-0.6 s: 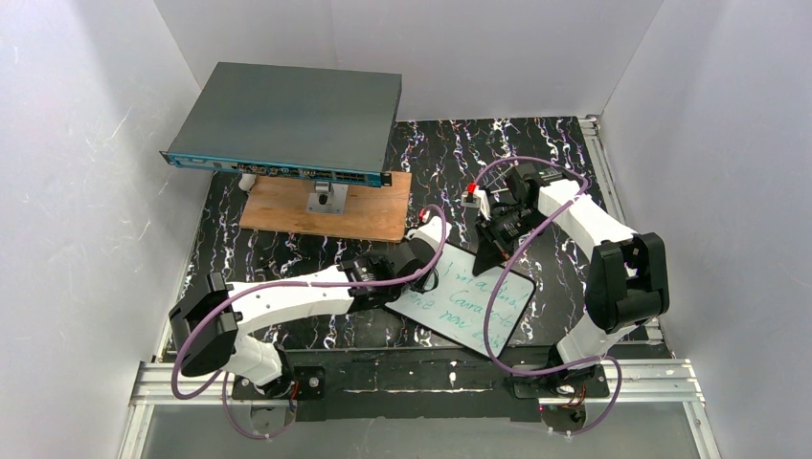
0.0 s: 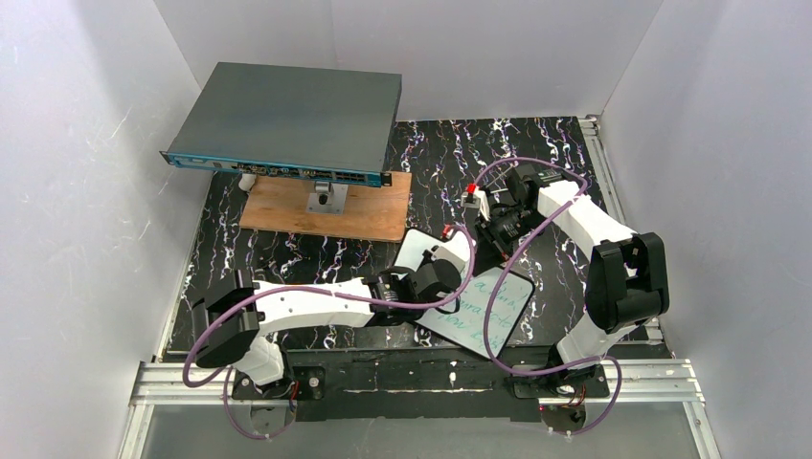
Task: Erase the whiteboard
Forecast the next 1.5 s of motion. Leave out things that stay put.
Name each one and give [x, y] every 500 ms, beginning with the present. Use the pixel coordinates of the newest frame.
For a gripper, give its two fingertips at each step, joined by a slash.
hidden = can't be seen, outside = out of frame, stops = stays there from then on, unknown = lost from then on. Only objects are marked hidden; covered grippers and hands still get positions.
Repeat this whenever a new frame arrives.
left gripper: [441, 254]/[457, 264] [426, 246]/[442, 256] [435, 255]/[450, 265] [426, 255]/[441, 265]

